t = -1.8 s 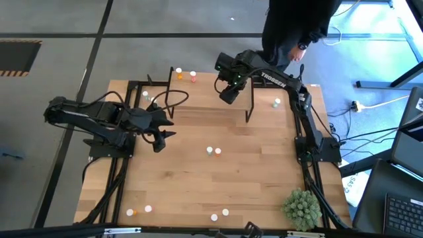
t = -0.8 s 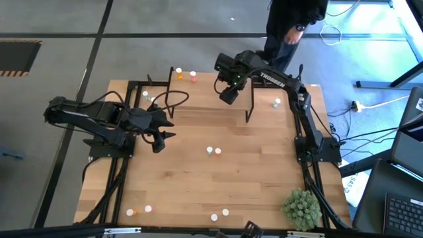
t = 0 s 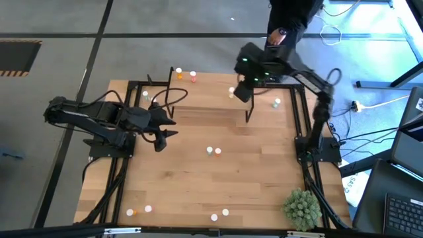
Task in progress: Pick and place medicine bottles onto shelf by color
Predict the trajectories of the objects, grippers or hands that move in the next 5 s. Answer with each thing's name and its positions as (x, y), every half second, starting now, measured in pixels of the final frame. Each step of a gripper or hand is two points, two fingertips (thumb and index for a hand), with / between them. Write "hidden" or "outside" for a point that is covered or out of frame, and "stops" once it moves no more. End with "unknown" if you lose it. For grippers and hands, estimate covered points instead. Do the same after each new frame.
bystander's left hand: (268, 40)/(271, 45) (297, 47)/(299, 51) (280, 33)/(283, 37) (280, 37)/(283, 42) (280, 42)/(282, 46) (281, 40)/(283, 45) (284, 29)/(284, 35) (291, 22)/(290, 28) (309, 45)/(312, 51) (286, 43)/(289, 49) (300, 47)/(303, 51)
robot's left gripper: (177, 123)/(179, 132) (188, 101)/(189, 110) (199, 90)/(200, 98) (215, 86)/(214, 95) (227, 84)/(227, 92) (228, 82)/(228, 90) (230, 84)/(231, 91) (231, 85)/(231, 92) (233, 84)/(234, 91) stops
robot's right gripper: (240, 90)/(244, 83) (252, 95)/(256, 86) (265, 97)/(271, 89) (264, 113)/(268, 105) (259, 119)/(262, 111) stops

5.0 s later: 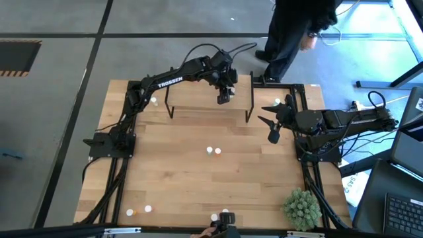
yellow bottle with white cap: (231, 93) (231, 92) (223, 81) (218, 75) (217, 76) (217, 77) (215, 79) (213, 78) (216, 78) stops
bystander's left hand: (300, 47)/(303, 51) (284, 34)/(287, 38) outside outside outside (279, 44)/(281, 49) (266, 36)/(268, 40) outside (274, 36)/(278, 41) (254, 8)/(258, 13) (262, 10)/(266, 15)
robot's left gripper: (234, 87)/(235, 94) (234, 88)/(234, 92) (227, 79)/(227, 82) (217, 73)/(218, 76) (218, 73)/(219, 76) (219, 75)/(220, 78) (217, 77)/(218, 80) (214, 76)/(215, 79) (218, 75)/(218, 78) stops

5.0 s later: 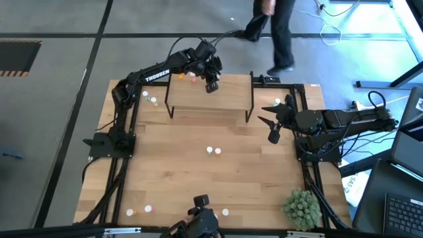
bystander's left hand: (262, 10)/(266, 15) (235, 20)/(239, 24) (213, 24)/(217, 28) (172, 13)/(175, 18) (166, 29)/(165, 33) (159, 46)/(155, 49) outside outside outside (256, 36)/(260, 41) (225, 20)/(229, 25)
robot's left gripper: (218, 75)/(219, 79) (217, 74)/(219, 79) (218, 74)/(219, 79) (217, 74)/(219, 78) (217, 73)/(219, 79) (216, 70)/(219, 78) (216, 68)/(219, 77) (201, 64)/(204, 74) (186, 81)/(189, 90) (178, 96)/(181, 104) (171, 113)/(175, 122)

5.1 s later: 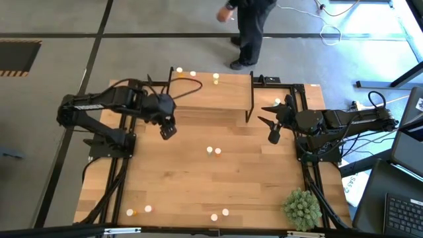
bystander's left hand: (217, 17)/(221, 21) (231, 18)/(235, 22) (251, 12)/(254, 16) (228, 5)/(231, 9) outside outside outside outside outside outside outside
robot's left gripper: (170, 116)/(175, 124) (169, 119)/(174, 128) (166, 117)/(170, 126) (165, 115)/(169, 124) (166, 115)/(170, 125) (166, 115)/(170, 125) (173, 100)/(179, 109) (170, 89)/(177, 97) stops
robot's right gripper: (258, 117)/(261, 109) (255, 135)/(256, 126) (269, 126)/(271, 120) (285, 107)/(293, 104) (280, 100)/(287, 98) (277, 96)/(284, 94) stops

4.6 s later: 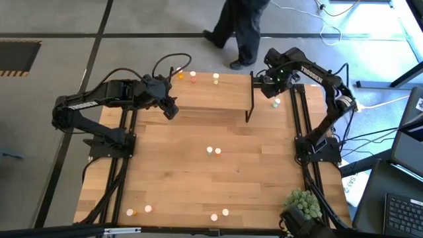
robot's right gripper: (275, 96)/(281, 93) (276, 99)/(282, 96) (274, 99)/(282, 95) (272, 104)/(281, 100) (273, 102)/(282, 99) (273, 103)/(280, 101) (275, 103)/(279, 101) (275, 105)/(279, 103) (273, 107)/(276, 106) (271, 108)/(274, 106) (271, 104)/(275, 101)

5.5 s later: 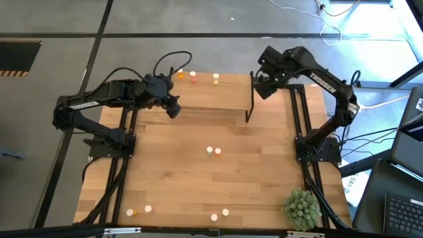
robot's left gripper: (173, 88)/(180, 96) (182, 87)/(189, 95) stops
robot's right gripper: (269, 90)/(273, 87) (249, 78)/(253, 75) (240, 80)/(243, 77) (244, 80)/(247, 77) (244, 80)/(247, 77) (243, 81)/(247, 78) stops

